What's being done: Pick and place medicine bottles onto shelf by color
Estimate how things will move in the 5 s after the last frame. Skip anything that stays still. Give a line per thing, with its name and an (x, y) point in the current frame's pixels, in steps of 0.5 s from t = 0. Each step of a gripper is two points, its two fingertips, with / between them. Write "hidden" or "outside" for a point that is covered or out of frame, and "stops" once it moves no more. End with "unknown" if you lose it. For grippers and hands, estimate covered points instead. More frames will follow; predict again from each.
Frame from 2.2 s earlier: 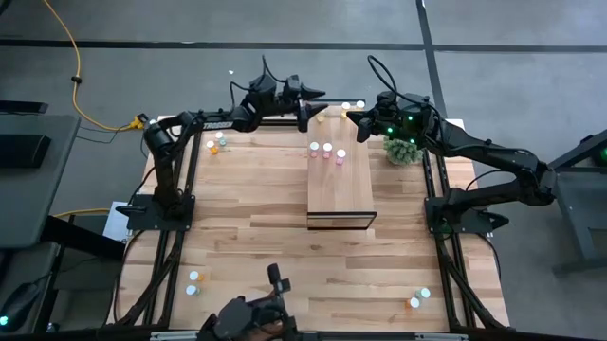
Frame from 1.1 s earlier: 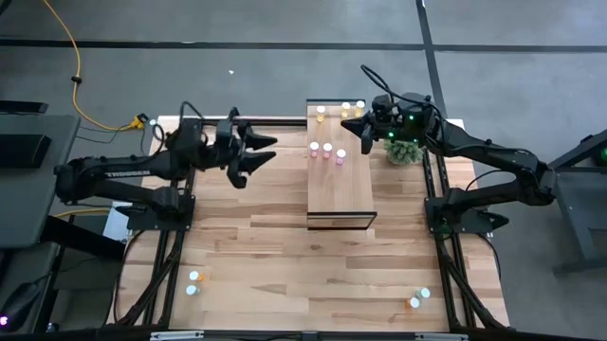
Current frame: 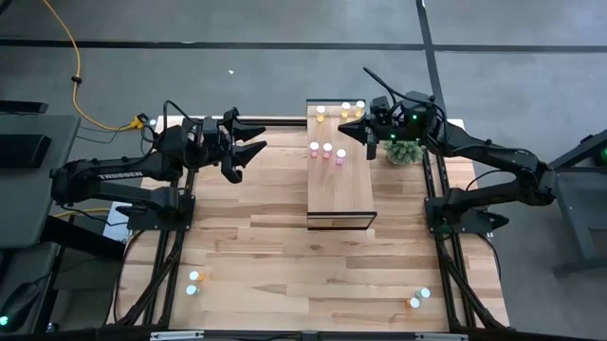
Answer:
robot's left gripper: (266, 129)/(267, 141) (266, 129)/(267, 141) (266, 129)/(267, 142) (266, 129)/(267, 142) (266, 129)/(267, 142) (266, 129)/(267, 142) (268, 124)/(270, 135) (264, 113)/(274, 126) (229, 117)/(245, 126) (211, 136)/(227, 145) (211, 134)/(227, 143)
robot's right gripper: (338, 128)/(338, 128) (336, 133)/(336, 133) (338, 137)/(338, 137) (354, 150)/(354, 150) (365, 151)/(365, 151) (364, 152)/(364, 152) stops

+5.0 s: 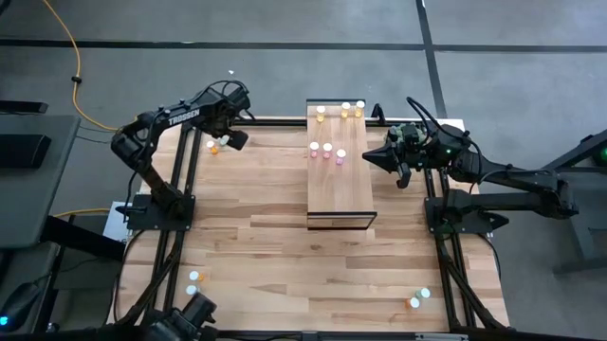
robot's left gripper: (211, 134)/(227, 143) (208, 139)/(222, 148) (207, 140)/(221, 149) (208, 139)/(223, 147) (215, 133)/(231, 138) (216, 132)/(231, 136) (218, 135)/(229, 138) (219, 137)/(228, 139) (222, 137)/(227, 139) (242, 124)/(248, 126) (271, 147)/(274, 152)

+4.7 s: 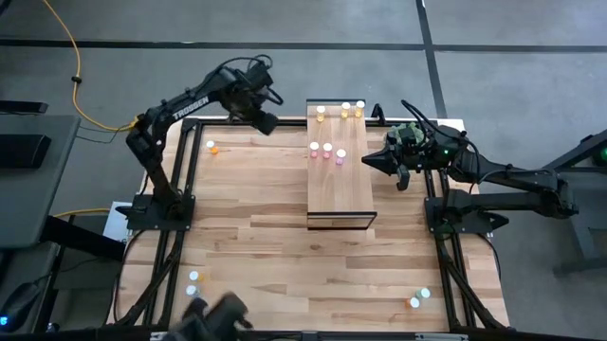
robot's left gripper: (256, 124)/(261, 127) (279, 170)/(281, 177) (309, 176)/(310, 184) (315, 172)/(315, 179) (316, 176)/(315, 183) (316, 180)/(314, 187) (315, 182)/(314, 189) (315, 181)/(314, 190) (316, 179)/(314, 190) (317, 175)/(315, 192) (311, 161)/(313, 180)
robot's right gripper: (361, 160)/(361, 160) (363, 156)/(363, 156) (381, 139)/(381, 139) stops

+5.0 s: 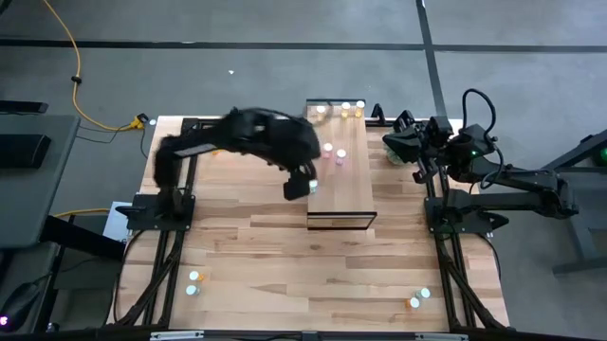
robot's left gripper: (311, 161)/(313, 180) (292, 138)/(296, 158) (263, 147)/(261, 165) (263, 151)/(262, 169) (263, 152)/(263, 169) (263, 159)/(263, 162) (260, 159)/(260, 159) (248, 156)/(248, 156) (255, 162)/(255, 162) (262, 168)/(262, 168) (256, 166)/(256, 166)
robot's right gripper: (383, 138)/(383, 138) (377, 141)/(377, 141) (375, 143)/(375, 143) (367, 150)/(367, 150) stops

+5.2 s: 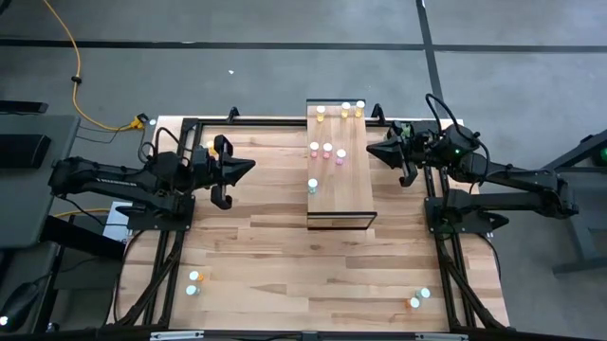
green medicine bottle with white cap: (423, 294) (423, 294) (423, 294) hidden hidden hidden hidden hidden hidden (414, 283) (384, 266)
robot's right gripper: (366, 148)/(366, 148) (353, 181)/(353, 181) (396, 244)/(396, 244) (425, 288)/(425, 288) (427, 298)/(430, 297) (426, 295)/(439, 289) (422, 297)/(435, 291) (422, 296)/(433, 291) (424, 296)/(430, 293) (419, 286)/(424, 284) (392, 267)/(394, 263)

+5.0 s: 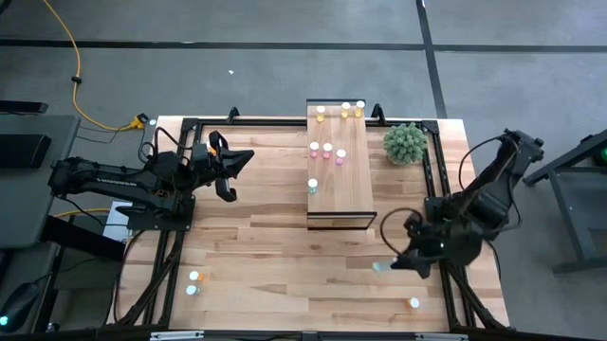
green medicine bottle with white cap: (384, 266) (363, 221) (359, 196) (347, 191) (343, 192) (340, 191) (340, 191) (341, 186) (341, 181) (341, 178) (341, 175)
robot's left gripper: (254, 153)/(254, 153) (254, 150)/(254, 150) (284, 157)/(284, 157) (319, 164)/(319, 164) (333, 170)/(333, 170) (334, 170)/(334, 170) (335, 158)/(335, 158) (347, 175)/(347, 175) (345, 175)/(345, 175) (343, 177)/(343, 177) (344, 182)/(344, 182)
robot's right gripper: (392, 267)/(394, 263) (372, 225)/(373, 220) (365, 202)/(367, 197) (353, 197)/(356, 191) (346, 198)/(349, 192) (344, 198)/(347, 192) (344, 201)/(347, 195) (344, 188)/(348, 182) (344, 181)/(348, 176) (344, 176)/(348, 171) (344, 172)/(348, 167)

